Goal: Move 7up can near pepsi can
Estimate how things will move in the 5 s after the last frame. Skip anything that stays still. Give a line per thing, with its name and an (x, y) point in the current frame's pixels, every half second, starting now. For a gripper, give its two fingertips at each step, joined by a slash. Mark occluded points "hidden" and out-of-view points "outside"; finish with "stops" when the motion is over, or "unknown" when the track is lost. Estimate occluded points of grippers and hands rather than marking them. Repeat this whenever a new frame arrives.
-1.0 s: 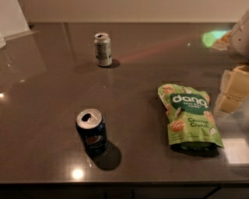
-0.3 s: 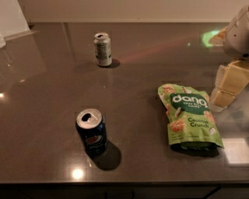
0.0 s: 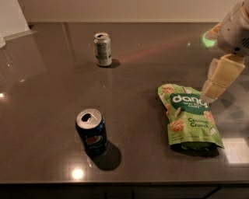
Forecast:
white and green 7up can: (103, 50) (103, 50) (103, 50) (103, 50) (103, 50) (103, 50) (103, 50) (103, 49) (103, 49) (109, 49) (116, 51)
robot gripper with yellow fingers: (205, 99)/(206, 37) (181, 81)/(189, 27) (153, 67)/(166, 21) (137, 62)/(154, 23) (121, 58)/(142, 26) (106, 54)/(129, 27) (98, 54)/(121, 30) (94, 53)/(114, 34) (95, 49)/(103, 40) (101, 49)/(109, 40) (108, 52)/(115, 43)

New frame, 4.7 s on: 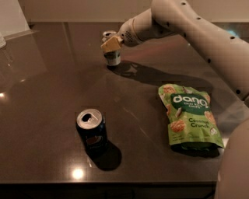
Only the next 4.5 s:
white and green 7up can: (111, 49) (119, 53) (125, 60) (130, 69) (129, 78) (123, 88) (118, 96) (116, 102) (114, 105) (114, 106)
robot gripper with yellow fingers: (103, 49)/(111, 40) (110, 54)/(118, 44) (118, 63)/(124, 50) (125, 73)/(129, 56) (124, 83)/(127, 64) (120, 93)/(122, 72) (114, 103)/(116, 79) (111, 110)/(112, 86) (110, 114)/(110, 89) (110, 115)/(110, 90)

